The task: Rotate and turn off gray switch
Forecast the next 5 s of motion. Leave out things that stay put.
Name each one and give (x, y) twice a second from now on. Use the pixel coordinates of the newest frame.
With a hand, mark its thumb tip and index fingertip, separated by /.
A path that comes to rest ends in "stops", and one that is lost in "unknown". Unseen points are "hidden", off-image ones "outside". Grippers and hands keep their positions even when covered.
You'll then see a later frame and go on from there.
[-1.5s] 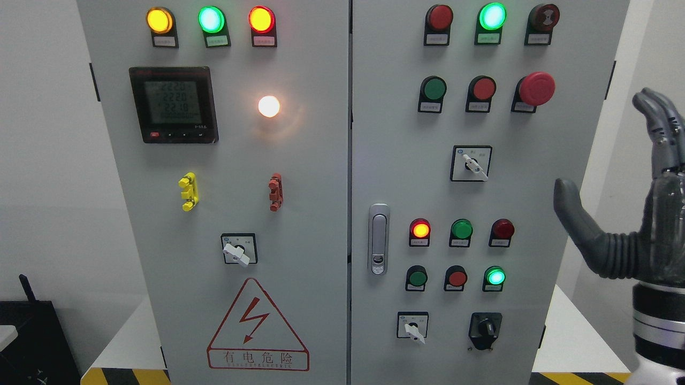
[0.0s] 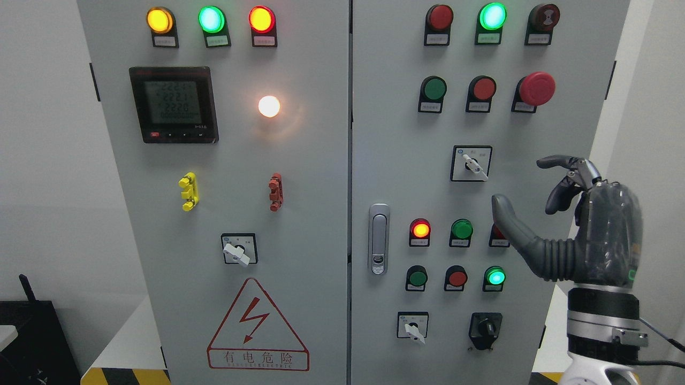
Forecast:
dark gray robot hand: (498, 197)/(538, 164) (484, 199)/(521, 174) (475, 191)/(507, 176) (468, 183)/(498, 171) (464, 180)/(494, 170) (462, 178)/(492, 170) (462, 175)/(490, 171) (461, 173)/(488, 171) (454, 173)/(482, 169) (451, 171)/(478, 168) (449, 171)/(476, 167)

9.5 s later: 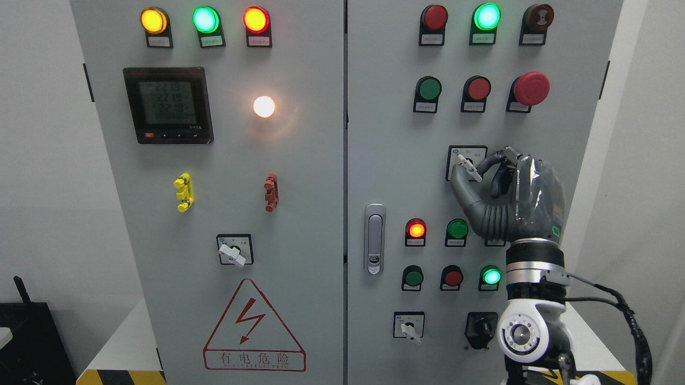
dark gray robot hand: (456, 166)/(476, 169) (456, 164)/(476, 168) (456, 163)/(477, 167) (457, 162)/(478, 167) (458, 161)/(478, 167) stops

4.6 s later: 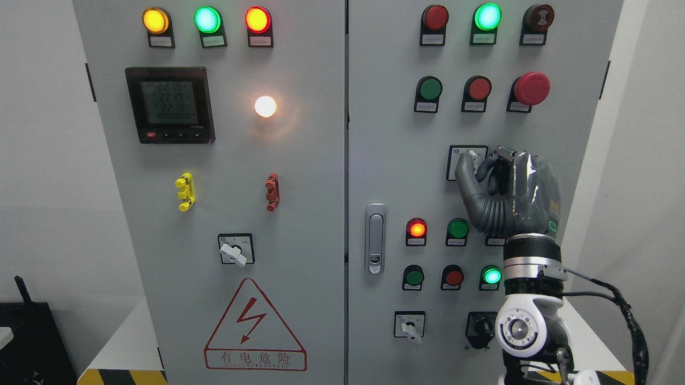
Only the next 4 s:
dark gray robot hand: (464, 155)/(478, 176) (458, 157)/(478, 178) (468, 154)/(488, 175) (478, 150)/(495, 172) (485, 157)/(503, 177) (494, 195)/(512, 192) (507, 248)/(526, 206) (519, 277)/(542, 212) (519, 294)/(558, 201)

